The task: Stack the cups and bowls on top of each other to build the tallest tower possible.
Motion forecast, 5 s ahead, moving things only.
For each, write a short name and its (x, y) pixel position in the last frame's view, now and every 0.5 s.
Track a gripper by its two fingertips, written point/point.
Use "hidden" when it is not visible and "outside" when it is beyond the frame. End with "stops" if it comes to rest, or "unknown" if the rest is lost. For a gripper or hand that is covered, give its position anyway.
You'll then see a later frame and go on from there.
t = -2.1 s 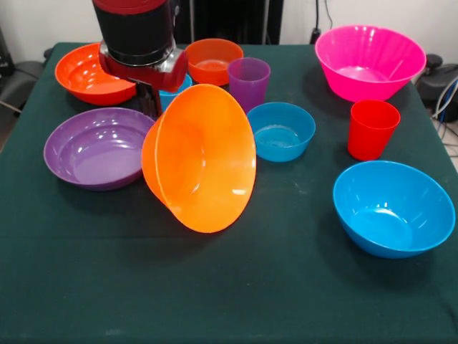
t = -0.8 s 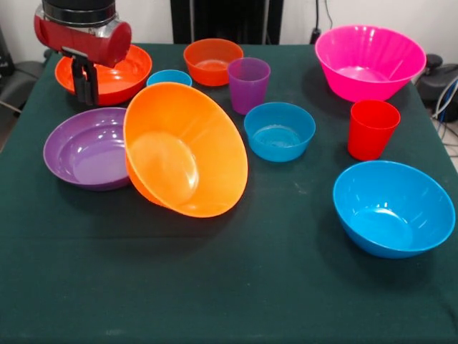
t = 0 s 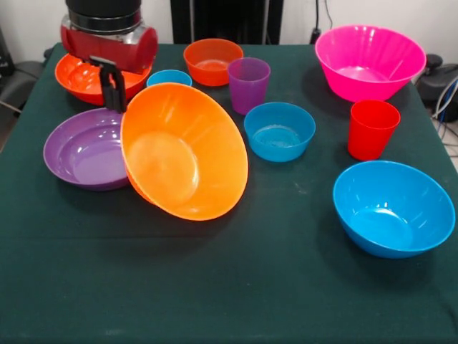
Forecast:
large orange bowl: (184, 152) (186, 156) (169, 172) (179, 163) (184, 158) (179, 162) (177, 165) (182, 161) (177, 165) (178, 165) (182, 160)
gripper: (116, 110)/(116, 110) (158, 103)/(158, 103) (159, 88)/(159, 88) (159, 88)/(159, 88) (158, 92)/(158, 92) (145, 104)/(145, 104) (156, 117)/(128, 109) (154, 116)/(126, 108) (150, 112)/(122, 103) (155, 120)/(127, 111) (159, 125)/(133, 117)

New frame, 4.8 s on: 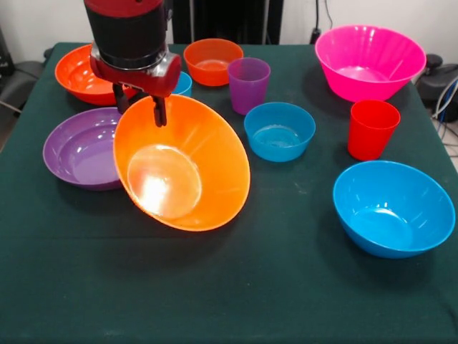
large orange bowl: (182, 162) (182, 159) (184, 153) (184, 153) (182, 153) stops
gripper: (158, 124)/(132, 116) (157, 120)/(132, 112) (157, 108)/(132, 100) (157, 106)/(132, 98) (138, 108)/(112, 98) (112, 101)/(83, 89) (101, 99)/(71, 86) (105, 106)/(76, 94) (106, 117)/(77, 105) (119, 120)/(89, 109) (126, 120)/(96, 109)

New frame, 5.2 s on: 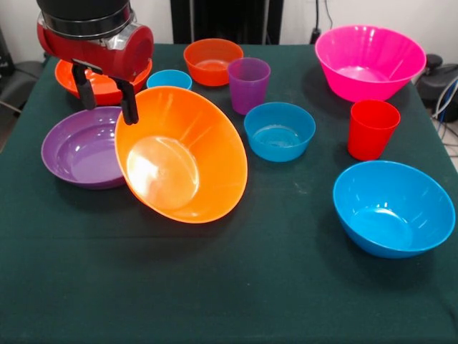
gripper: (128, 121)/(98, 110) (132, 122)/(102, 111) (139, 124)/(108, 113) (153, 131)/(124, 121) (163, 134)/(136, 124) (163, 134)/(136, 124) (163, 131)/(135, 121) (162, 129)/(134, 119) (158, 126)/(131, 117) (160, 124)/(133, 114) (161, 122)/(134, 112)

